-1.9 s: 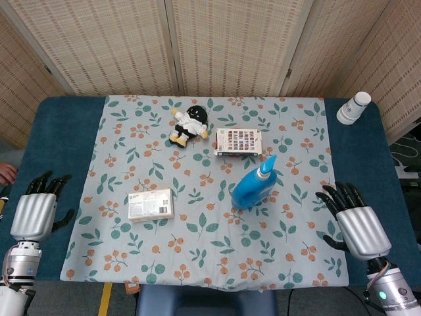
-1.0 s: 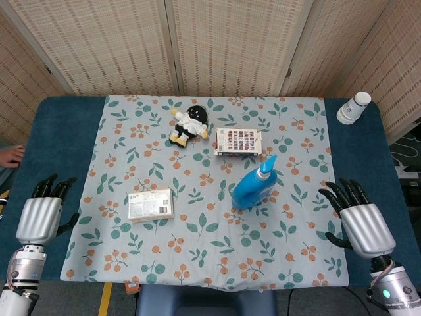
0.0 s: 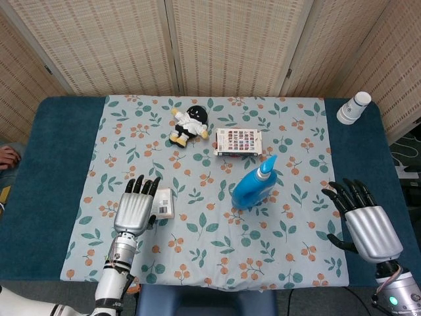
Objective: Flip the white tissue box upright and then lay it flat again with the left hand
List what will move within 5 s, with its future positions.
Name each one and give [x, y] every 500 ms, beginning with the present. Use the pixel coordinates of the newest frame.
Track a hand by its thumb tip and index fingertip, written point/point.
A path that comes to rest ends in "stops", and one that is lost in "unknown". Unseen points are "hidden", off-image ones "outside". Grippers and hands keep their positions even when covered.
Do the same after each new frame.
white tissue box: [151, 205] [151, 205] [151, 205] [151, 205] [151, 205] [152, 201] [161, 184] [163, 176] [173, 190] [170, 194] [170, 199]
left robot hand: [154, 216]/[159, 177] [157, 217]/[160, 178] [160, 218]/[162, 180] [162, 219]/[163, 182] [164, 218]/[165, 184] [164, 213]/[166, 183] [170, 199]/[166, 168] [166, 190]/[152, 161] [172, 203]/[162, 174] [168, 204]/[160, 176] [168, 211]/[162, 176]

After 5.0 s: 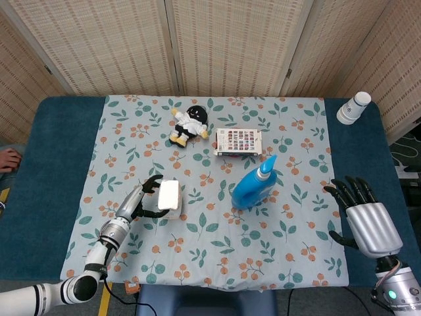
left robot hand: [168, 211]/[162, 176] [167, 213]/[161, 174] [160, 209]/[155, 167] [156, 220]/[160, 174] [153, 216]/[170, 170] [156, 222]/[173, 182] [164, 221]/[180, 178] [169, 216]/[180, 173] [169, 214]/[179, 171] [168, 212]/[177, 174] [170, 208]/[176, 174]
right robot hand: [329, 231]/[324, 187] [329, 231]/[324, 187] [328, 232]/[322, 188] [328, 232]/[322, 188] [328, 232]/[323, 188] [329, 232]/[324, 187] [331, 230]/[326, 185] [332, 229]/[329, 183] stops

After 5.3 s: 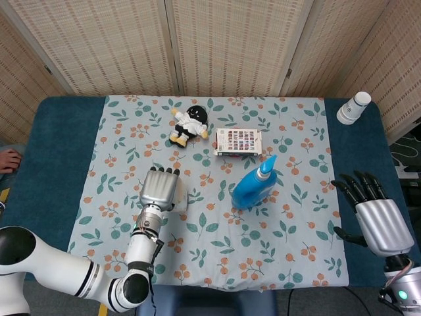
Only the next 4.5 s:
white tissue box: [171, 192] [178, 177] [171, 168] [160, 177] [156, 184] [155, 191] [154, 195] [156, 198] stops
left robot hand: [173, 205]/[178, 170] [174, 189]/[170, 157] [160, 182]/[152, 153] [149, 193]/[139, 166] [146, 198]/[135, 174] [146, 205]/[135, 181] [145, 209]/[133, 184] [147, 214]/[129, 182] [143, 214]/[123, 175] [122, 207]/[101, 161]

